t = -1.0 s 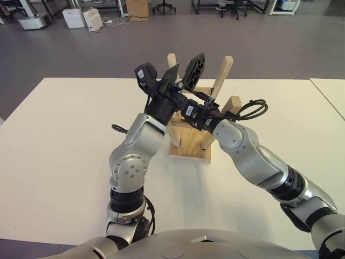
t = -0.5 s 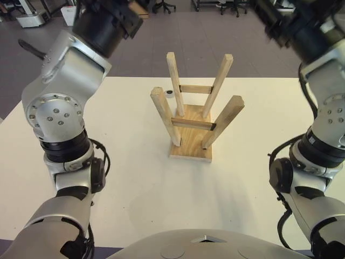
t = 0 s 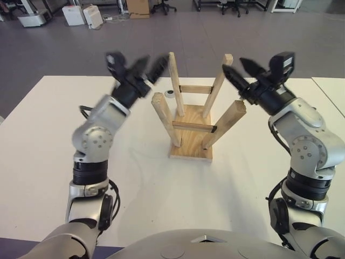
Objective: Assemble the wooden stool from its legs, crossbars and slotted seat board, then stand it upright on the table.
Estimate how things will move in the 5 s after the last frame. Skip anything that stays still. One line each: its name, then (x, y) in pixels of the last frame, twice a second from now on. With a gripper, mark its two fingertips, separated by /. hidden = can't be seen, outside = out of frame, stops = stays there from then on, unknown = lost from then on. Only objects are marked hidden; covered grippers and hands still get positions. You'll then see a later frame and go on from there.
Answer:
wooden stool: (195, 115) (197, 116) (190, 128) (188, 135) (191, 127) (189, 125) (188, 129) (188, 130) (187, 129) (188, 129) (190, 128)
left gripper: (148, 56)/(168, 55) (135, 83)/(160, 78) (100, 109)/(126, 108) (104, 134)/(126, 142) (137, 140)/(152, 150) (137, 147)/(151, 159) (126, 128)/(143, 148) (143, 141)/(150, 168) (151, 145)/(157, 160) (150, 132)/(155, 138) (148, 120)/(154, 116)
right gripper: (223, 65)/(240, 58) (239, 92)/(261, 88) (215, 135)/(224, 121) (205, 147)/(210, 130) (220, 139)/(229, 126) (226, 149)/(236, 138) (237, 137)/(247, 124) (222, 159)/(232, 139) (218, 159)/(225, 144) (224, 139)/(231, 134) (230, 119)/(236, 124)

